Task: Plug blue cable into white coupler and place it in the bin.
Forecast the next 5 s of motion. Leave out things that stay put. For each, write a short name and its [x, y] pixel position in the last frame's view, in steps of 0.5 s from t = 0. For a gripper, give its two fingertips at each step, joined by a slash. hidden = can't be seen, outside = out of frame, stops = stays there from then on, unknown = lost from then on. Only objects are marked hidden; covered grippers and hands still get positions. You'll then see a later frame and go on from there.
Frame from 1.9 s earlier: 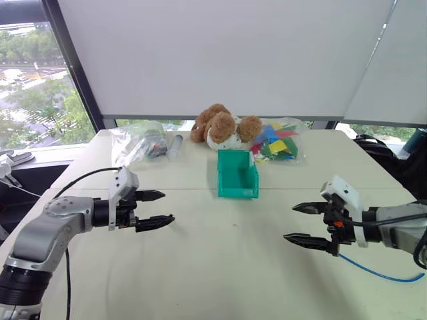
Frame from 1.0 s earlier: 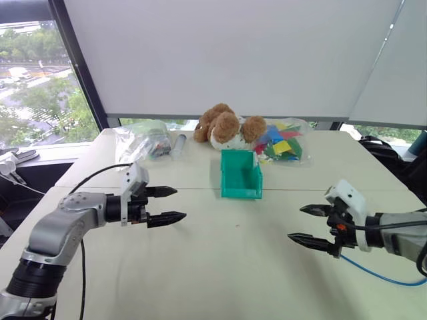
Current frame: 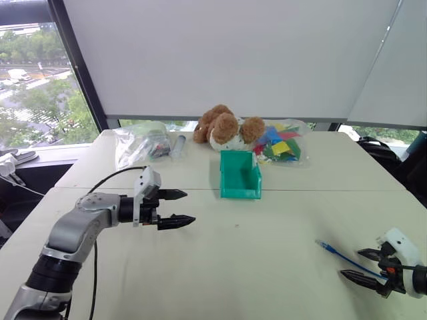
blue cable: [371, 269] [361, 268] [305, 254] [260, 252] [260, 252] [260, 252] [257, 245] [260, 200] [263, 190] [265, 192] [261, 187]
left gripper: [187, 194]/[196, 219] [190, 193]/[199, 217] [195, 192]/[202, 218] [201, 208]/[207, 236] [210, 223]/[212, 253] [219, 239]/[217, 270] [216, 241]/[216, 248] [223, 207]/[222, 211] [226, 198]/[226, 203] [228, 201]/[227, 205] [208, 201]/[210, 211]
right gripper: [357, 252]/[340, 271] [333, 258]/[332, 261] [280, 245]/[280, 249] [240, 249]/[239, 254] [250, 237]/[247, 256] [260, 225]/[255, 258] [264, 232]/[254, 260] [247, 217]/[232, 225] [227, 199]/[221, 202] [226, 195]/[223, 199] [223, 197]/[220, 200]

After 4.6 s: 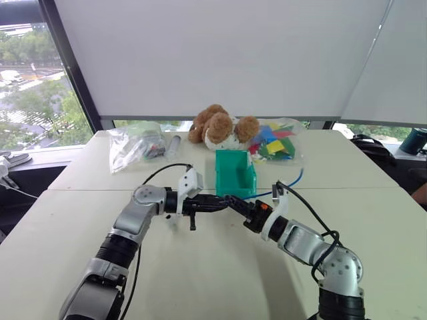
blue cable: [266, 193] [260, 185] [255, 178] [251, 172] [252, 172] [256, 173] [236, 186] [228, 195] [228, 201] [226, 204] [223, 202]
white coupler: [169, 219] [169, 219] [169, 219] [169, 219] [170, 219] [190, 225] [222, 241] stops
left gripper: [228, 201]/[228, 206] [203, 201]/[206, 212] [177, 201]/[185, 217] [160, 205]/[170, 225] [171, 213]/[177, 224] [198, 224]/[201, 231] [230, 244]/[231, 253] stops
right gripper: [226, 195]/[223, 199] [222, 197]/[219, 200] [217, 199]/[215, 202] [213, 201]/[211, 203] [214, 201]/[212, 203] [226, 207]/[224, 210] [220, 222]/[220, 227] [217, 226]/[217, 231] [220, 230]/[220, 235] stops

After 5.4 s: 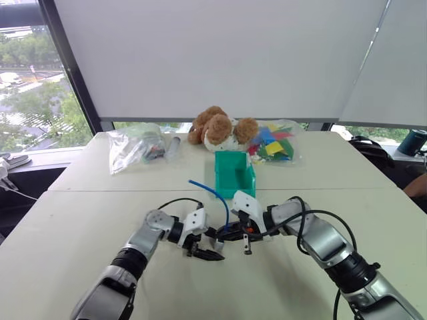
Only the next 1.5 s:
blue cable: [222, 203] [247, 123] [237, 137] [227, 152]
white coupler: [219, 245] [234, 173] [236, 177] [238, 180]
left gripper: [223, 239]/[225, 259] [187, 199]/[195, 221] [183, 194]/[194, 216] [178, 190]/[192, 210]
right gripper: [216, 232]/[218, 237] [235, 160]/[234, 164] [249, 157]/[244, 167] [264, 154]/[255, 170]

